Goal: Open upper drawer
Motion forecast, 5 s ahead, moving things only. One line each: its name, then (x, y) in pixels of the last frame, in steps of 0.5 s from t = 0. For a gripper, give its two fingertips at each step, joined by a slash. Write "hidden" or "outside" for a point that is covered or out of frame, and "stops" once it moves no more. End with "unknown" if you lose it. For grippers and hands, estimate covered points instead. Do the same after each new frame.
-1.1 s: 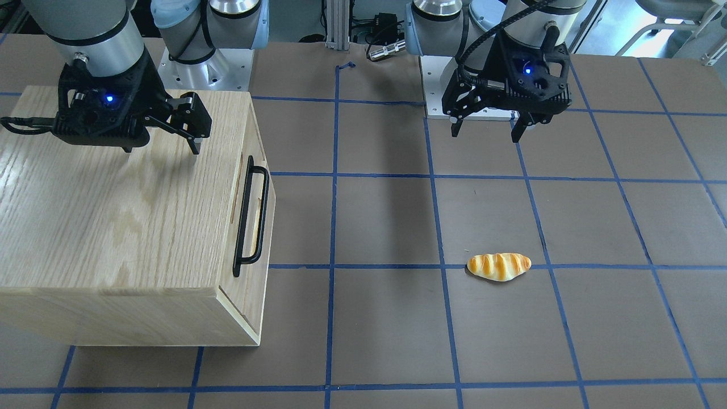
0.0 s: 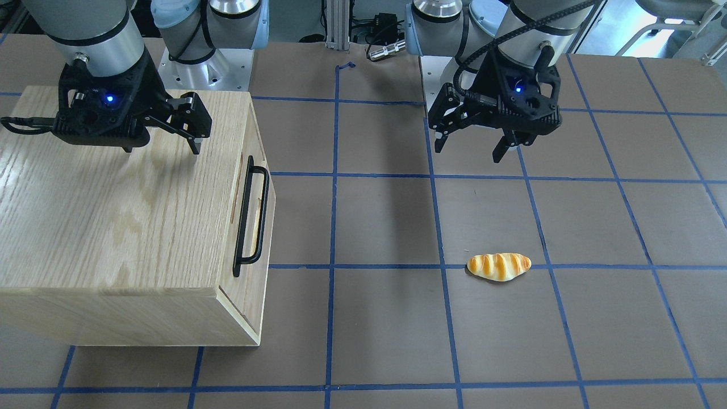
wooden upper drawer with black handle: (225, 210) (225, 210) (225, 210) (225, 210) (225, 210) (225, 210) (225, 210) (228, 210) (232, 210) (237, 210) (244, 210)
robot's left gripper: (492, 159)/(439, 151) (425, 206)/(374, 191) (350, 223)/(301, 208) (322, 222)/(273, 210) (310, 223)/(261, 212) (306, 227)/(257, 217) (306, 228)/(257, 218) (309, 228)/(260, 217) (317, 231)/(269, 220) (321, 227)/(272, 215) (326, 224)/(277, 213)

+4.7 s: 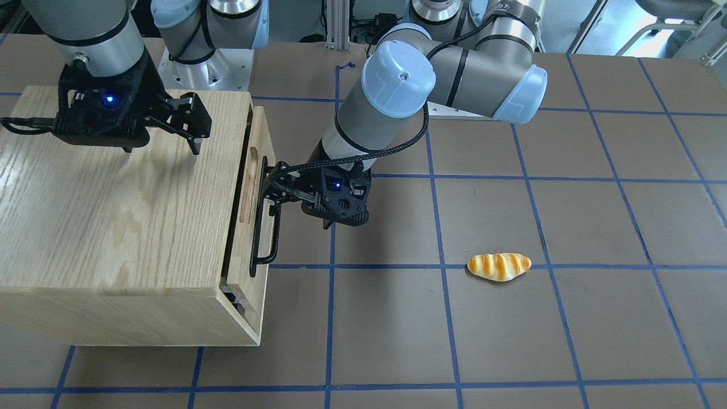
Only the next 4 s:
wooden upper drawer with black handle: (239, 210) (247, 210) (256, 210) (264, 210) (271, 210) stops
robot's left gripper: (323, 226)/(274, 214) (328, 223)/(279, 211) (340, 220)/(292, 208) (352, 218)/(305, 206) (360, 216)/(313, 205) (370, 210)/(323, 198) (374, 207)/(327, 195) (414, 190)/(366, 179) (516, 141)/(461, 139)

